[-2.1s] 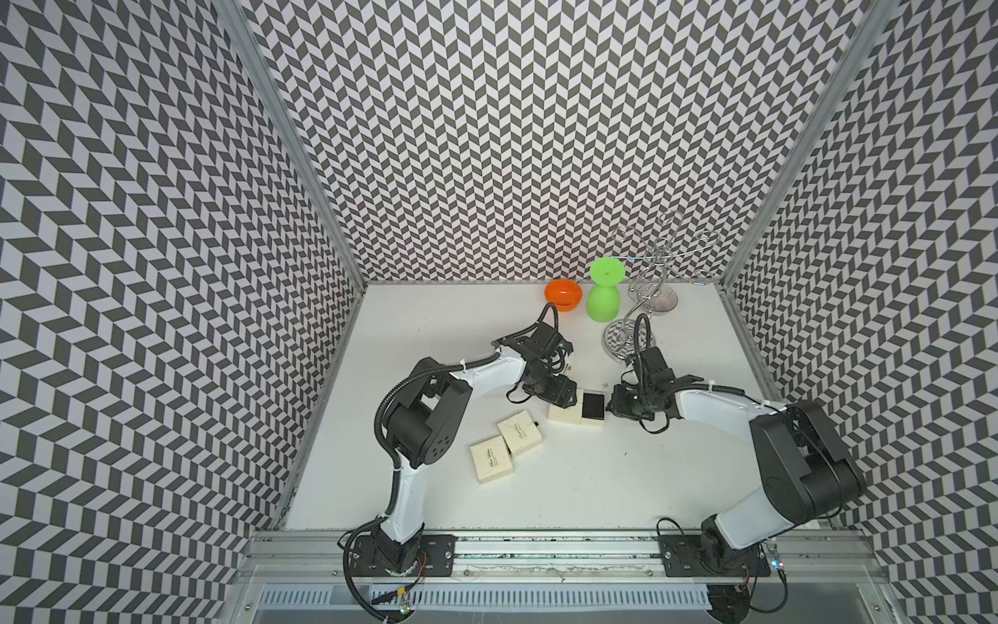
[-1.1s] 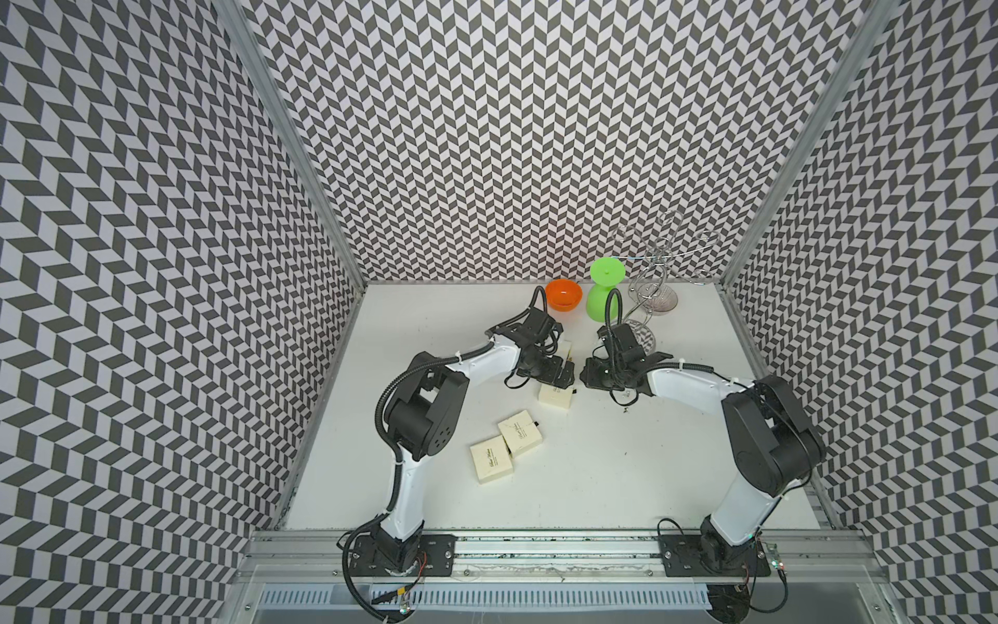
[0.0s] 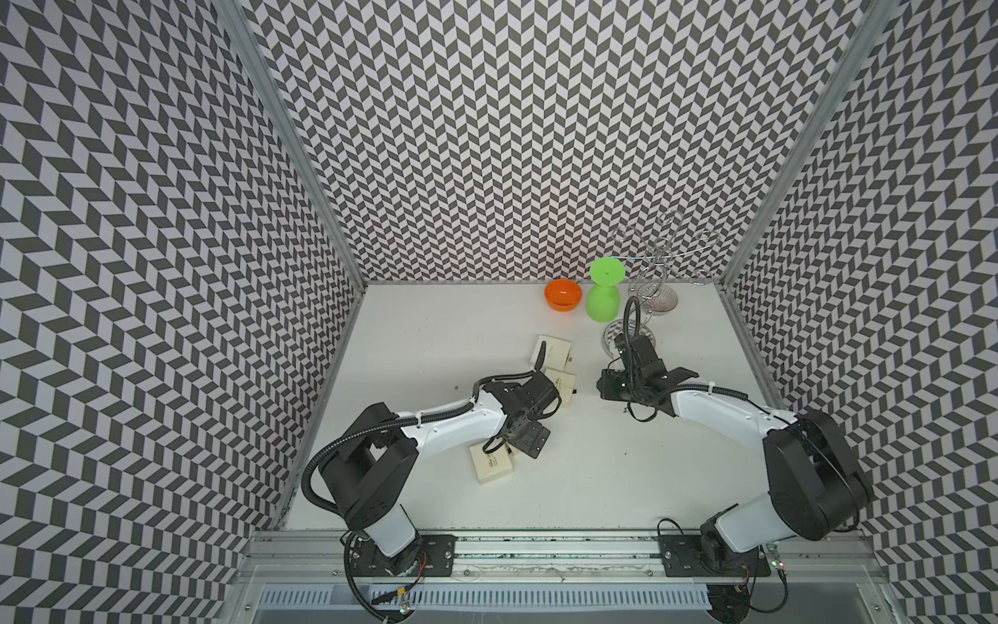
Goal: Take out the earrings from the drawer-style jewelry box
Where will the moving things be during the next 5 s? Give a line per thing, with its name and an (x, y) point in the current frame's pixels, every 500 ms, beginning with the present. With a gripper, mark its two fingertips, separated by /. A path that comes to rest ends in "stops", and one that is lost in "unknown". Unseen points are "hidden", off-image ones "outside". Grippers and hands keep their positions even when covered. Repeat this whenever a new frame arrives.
cream drawer-style jewelry box: (519, 432) hidden hidden (568, 435) (568, 435) (569, 432) (573, 420) (575, 413) stops
robot's left gripper: (499, 422)/(533, 442) (505, 421)/(532, 439) (551, 408)/(578, 440) (552, 399)/(584, 427) (525, 430)/(557, 446) (548, 436)/(569, 446) (556, 407)/(580, 416) stops
robot's right gripper: (596, 385)/(604, 386) (596, 385)/(603, 386) (609, 383)/(616, 385) (610, 388)/(617, 390) (580, 418)/(588, 418) (572, 426)/(579, 426) (581, 414)/(589, 414) (596, 410)/(604, 412) stops

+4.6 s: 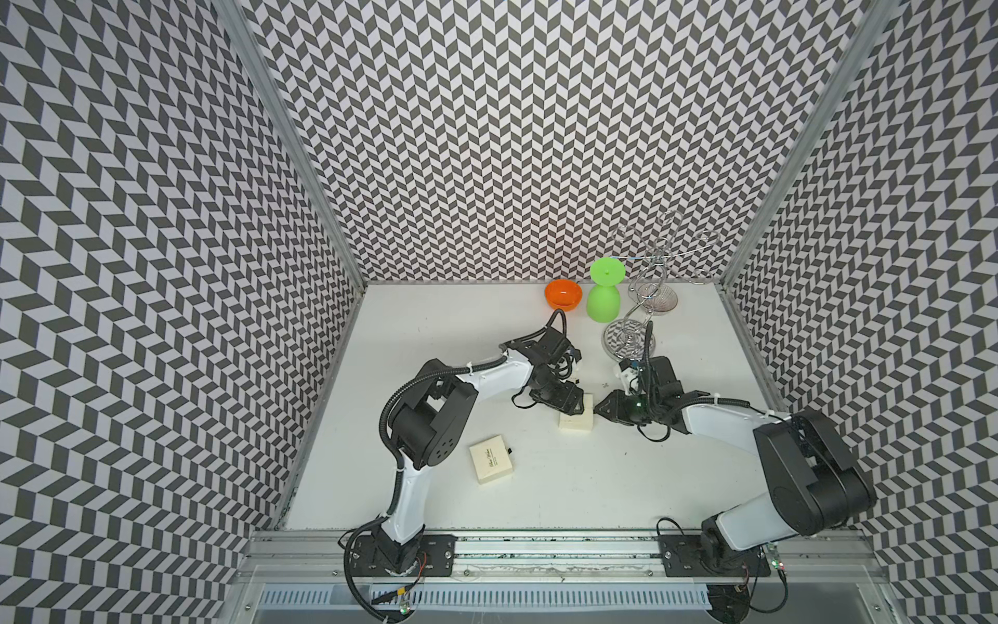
robot's right gripper: (595, 410)/(601, 411) (593, 412)/(597, 413) (595, 411)/(595, 411) (606, 413)/(607, 413) (610, 405)/(617, 406) (598, 387)/(604, 388) (608, 405)/(615, 405) (607, 411)/(615, 412) (611, 410)/(619, 410) (613, 406)/(621, 407) (596, 414)/(604, 413)

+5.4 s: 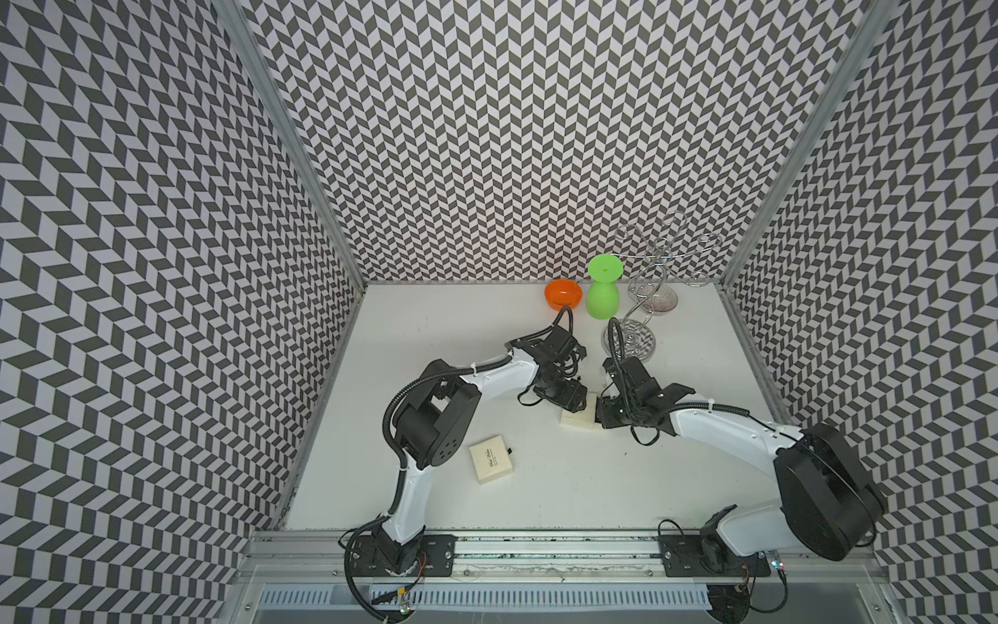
robot's right gripper: (598, 413)/(607, 412) (599, 413)/(608, 411) (596, 414)/(602, 413) (598, 412)/(599, 412) (608, 404)/(609, 404) (633, 399)/(635, 399) (628, 394)/(635, 396) (602, 394)/(609, 395) (597, 402)/(604, 403) stops

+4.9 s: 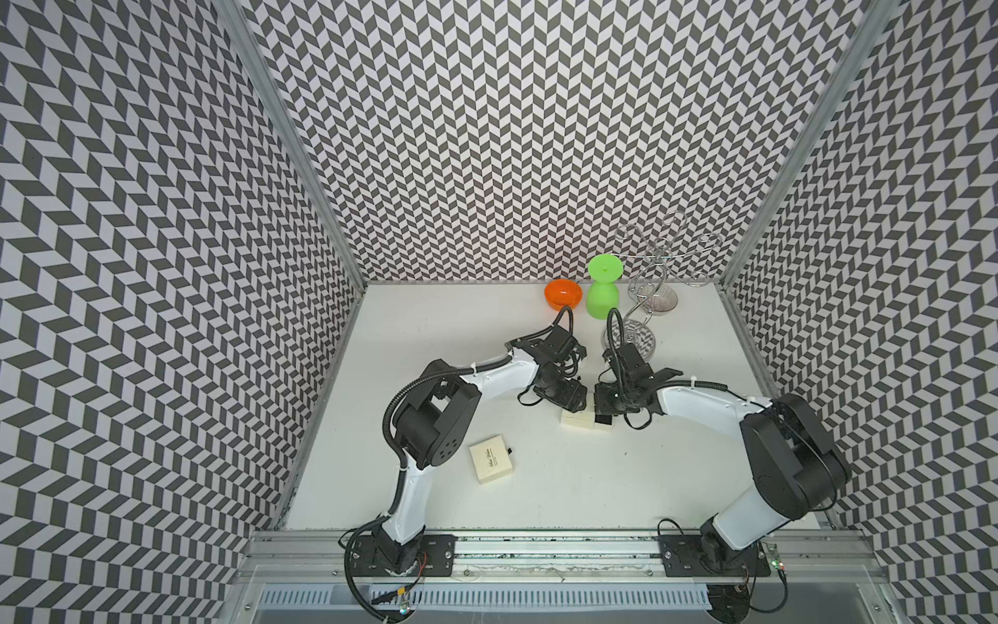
robot's right gripper: (596, 404)/(597, 404) (600, 398)/(604, 399) (602, 400)/(610, 399) (597, 401)/(605, 401) (596, 407)/(604, 407) (596, 409)/(601, 408) (599, 407)/(600, 407) (605, 402)/(606, 402) (617, 386)/(619, 386) (638, 397)/(640, 397) (631, 399)/(638, 401)

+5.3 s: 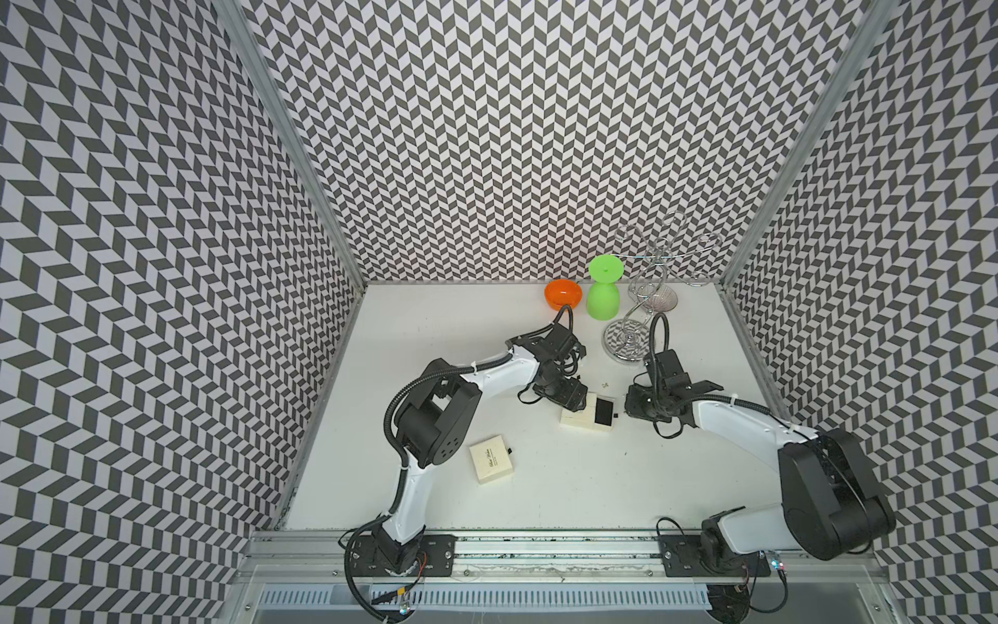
cream drawer-style jewelry box: (588, 412) (566, 407) (549, 402) (547, 398) (547, 398) (547, 398) (547, 398) (549, 395) hidden hidden hidden
cream drawer-style jewelry box: (491, 459) (491, 459) (491, 459) (491, 459) (491, 459) (494, 460) (526, 438) (557, 435) (566, 431) (571, 426) (574, 421)
robot's left gripper: (561, 396)/(585, 407) (562, 396)/(584, 406) (535, 382)/(558, 389) (493, 383)/(530, 393) (468, 455)/(508, 453) (477, 473)/(514, 470) (512, 449)/(539, 454) (544, 443)/(570, 450) (553, 433)/(578, 441) (554, 425)/(578, 433) (557, 424)/(576, 430)
robot's right gripper: (625, 406)/(632, 407) (596, 411)/(603, 412) (559, 384)/(565, 385) (566, 384)/(573, 384) (573, 386)/(580, 385) (576, 392)/(583, 392) (583, 398)/(590, 397) (583, 414)/(590, 413) (590, 416)/(597, 417) stops

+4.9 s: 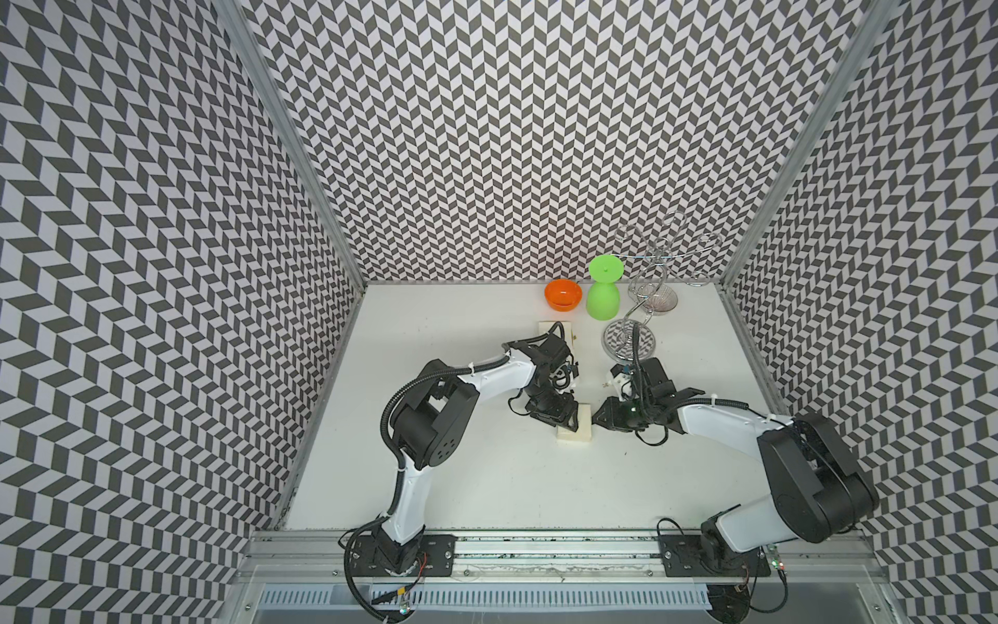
robot's right gripper: (592, 420)/(598, 421) (592, 421)/(593, 421) (601, 420)/(602, 420) (615, 426)/(616, 426) (598, 420)/(603, 421) (597, 420)/(601, 421) (597, 420)/(602, 421) (601, 422)/(606, 423) (598, 423)/(601, 424) (601, 422)/(602, 423) (621, 430)/(622, 431)

